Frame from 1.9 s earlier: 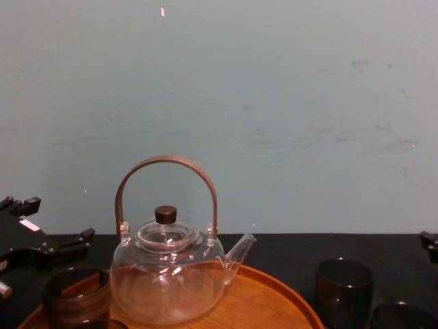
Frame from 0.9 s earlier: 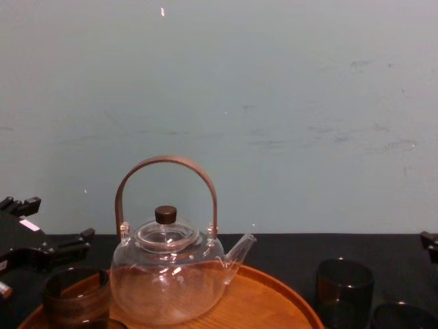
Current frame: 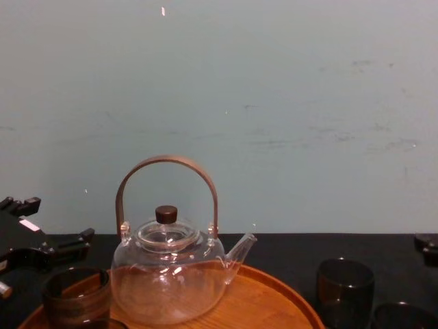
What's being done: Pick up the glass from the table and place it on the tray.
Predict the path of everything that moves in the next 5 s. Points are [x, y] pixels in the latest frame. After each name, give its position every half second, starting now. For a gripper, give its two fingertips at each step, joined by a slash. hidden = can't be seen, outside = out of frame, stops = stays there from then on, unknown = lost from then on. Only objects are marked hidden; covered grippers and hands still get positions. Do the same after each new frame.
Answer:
smoky glass cup: [405, 321] [405, 321] [405, 321] [405, 321] [405, 321] [405, 321] [405, 321] [403, 320] [402, 320] [383, 317] [352, 312]
right gripper: [417, 242]/[437, 223] [402, 269]/[437, 249] [402, 303]/[437, 281] outside outside outside [382, 328]/[431, 326] [378, 328]/[422, 327] [374, 328]/[413, 327] [353, 328]/[390, 322] [321, 328]/[359, 312]

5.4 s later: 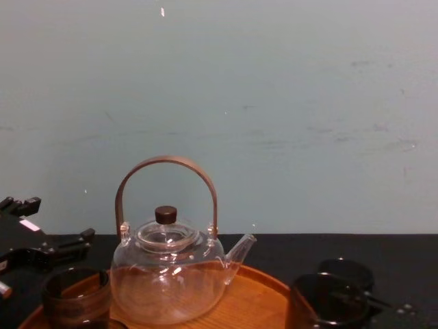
smoky glass cup: [327, 308] [267, 312] [235, 316] [221, 321] [214, 324] [208, 326] stops
right gripper: [296, 328]/[334, 304] [235, 328]/[274, 309] [206, 328]/[245, 317] [193, 328]/[231, 326] [185, 328]/[224, 328] [179, 328]/[219, 328] [177, 328]/[220, 328] [179, 328]/[226, 319] [181, 328]/[232, 309] [183, 328]/[237, 299] [206, 304]/[259, 258]

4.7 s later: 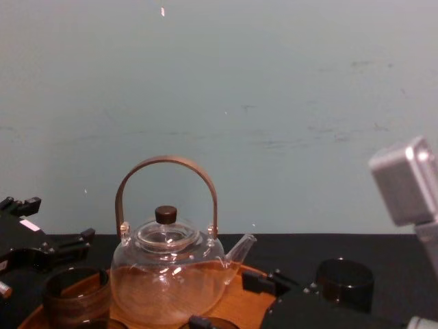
right gripper: [192, 325]/[246, 280] [215, 290]/[268, 243] [255, 275]/[309, 235] [328, 296]/[381, 262] [380, 307]/[433, 278] [368, 306]/[420, 282] [345, 301]/[396, 278] [337, 297]/[385, 277] [326, 296]/[370, 276] [320, 296]/[361, 277] [320, 295]/[360, 277]

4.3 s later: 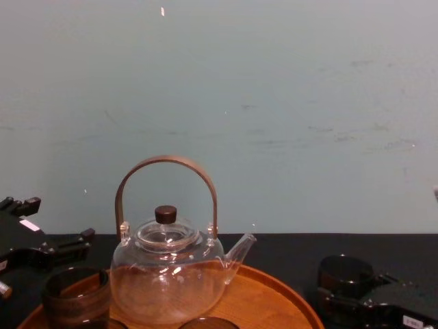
smoky glass cup: [346, 291] [347, 290] [347, 289] [348, 289] [347, 273] [338, 254] [319, 247] [296, 258] [281, 277] [269, 299] [267, 303]
right gripper: [320, 296]/[361, 277] [320, 295]/[360, 277] [319, 295]/[359, 277] [319, 294]/[358, 277] [318, 277]/[357, 259] [308, 260]/[348, 240] [287, 255]/[328, 233] [265, 267]/[305, 243] [250, 287]/[290, 262] [240, 310]/[279, 284] [238, 317]/[279, 287]

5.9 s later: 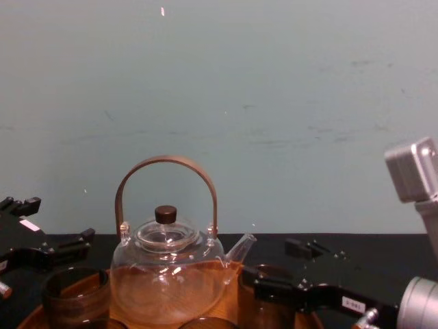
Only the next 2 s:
right gripper: [244, 275]/[288, 246] [270, 248]/[315, 219] [340, 258]/[387, 233] [382, 283]/[430, 261] [383, 287]/[432, 265]

